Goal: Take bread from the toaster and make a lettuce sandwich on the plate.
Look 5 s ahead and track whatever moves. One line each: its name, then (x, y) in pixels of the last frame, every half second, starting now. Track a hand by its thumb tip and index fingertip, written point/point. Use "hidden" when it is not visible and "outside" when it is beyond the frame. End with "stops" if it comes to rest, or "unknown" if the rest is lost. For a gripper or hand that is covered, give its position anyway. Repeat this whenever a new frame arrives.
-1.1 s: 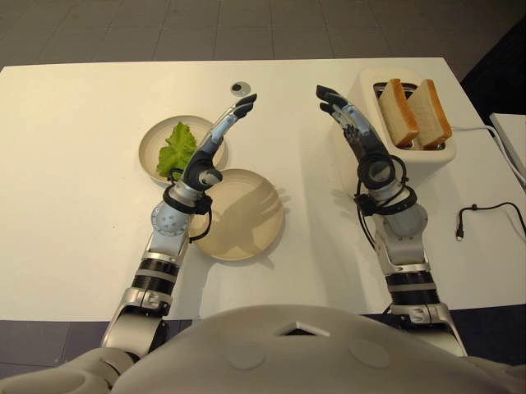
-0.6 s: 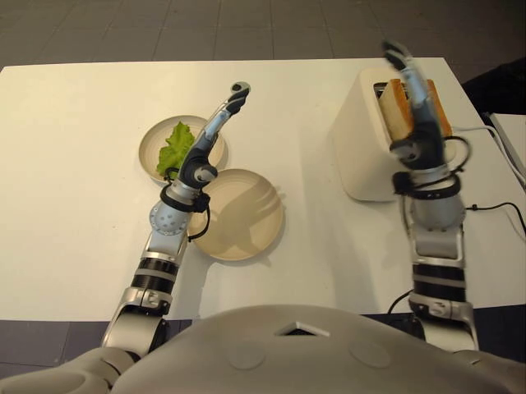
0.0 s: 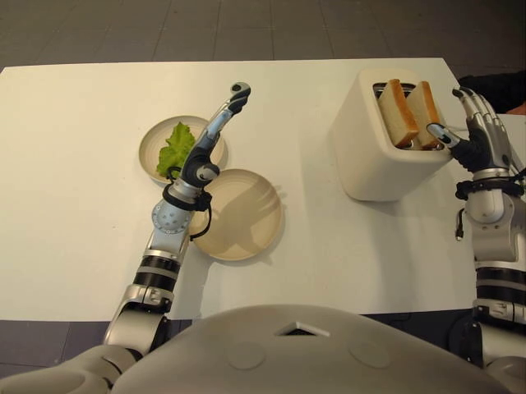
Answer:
bread slice: (422, 117) (416, 117) (441, 104) (455, 87) (396, 95) (243, 226) (252, 222) (238, 226) stops
green lettuce leaf: (178, 152) (178, 152) (178, 152) (178, 152) (180, 153) (183, 151) (207, 145) (225, 159) (242, 213) (236, 210) (236, 212)
round beige plate: (235, 214) (235, 214) (235, 214) (235, 214) (235, 215) (233, 220) (234, 229) stops
left robot hand: (214, 172)/(249, 89) (214, 172)/(249, 90) (225, 167)/(244, 89) (224, 161)/(225, 95) (185, 158)/(168, 125) (184, 163)/(181, 127) (202, 159)/(208, 114) (217, 173)/(234, 123) (232, 219)/(257, 183) (229, 239)/(250, 199) (220, 231)/(261, 176)
right robot hand: (428, 126)/(454, 90) (399, 144)/(427, 108) (450, 111)/(475, 87) (497, 80)/(512, 68) (467, 90)/(454, 80) (254, 204)/(258, 188) (266, 201)/(268, 179) (279, 199)/(274, 145) (322, 164)/(318, 102) (326, 169)/(316, 100) (339, 167)/(329, 80)

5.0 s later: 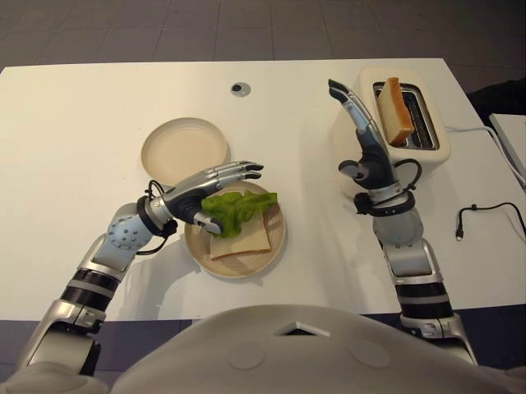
bread slice: (239, 228) (239, 228) (239, 228) (239, 228) (239, 228) (242, 224) (249, 218) (263, 213) (261, 205) (265, 165) (268, 140)
bread slice: (394, 113) (392, 114) (399, 105) (380, 89) (290, 165) (243, 217) (247, 211) (261, 205) (260, 201) (264, 161) (267, 136)
green lettuce leaf: (236, 212) (236, 212) (236, 212) (236, 212) (236, 212) (239, 206) (246, 197) (255, 187) (252, 183) (255, 145) (256, 121)
round beige plate: (235, 229) (235, 229) (235, 229) (235, 229) (235, 229) (239, 226) (248, 219) (263, 212) (261, 208) (264, 165) (265, 140)
left robot hand: (220, 231)/(261, 176) (219, 227)/(257, 173) (219, 224)/(255, 172) (179, 195)/(228, 119) (131, 212)/(232, 129) (164, 248)/(259, 186) (233, 260)/(278, 219) (256, 246)/(290, 204) (210, 295)/(228, 291) (225, 215)/(243, 190) (233, 167)/(252, 129)
right robot hand: (339, 167)/(329, 80) (373, 139)/(397, 90) (396, 116)/(421, 96) (406, 100)/(428, 76) (315, 159)/(324, 135) (256, 201)/(256, 180) (263, 191)/(258, 163) (311, 143)/(288, 85) (298, 280)/(293, 279) (295, 206)/(292, 197) (294, 162)/(292, 148)

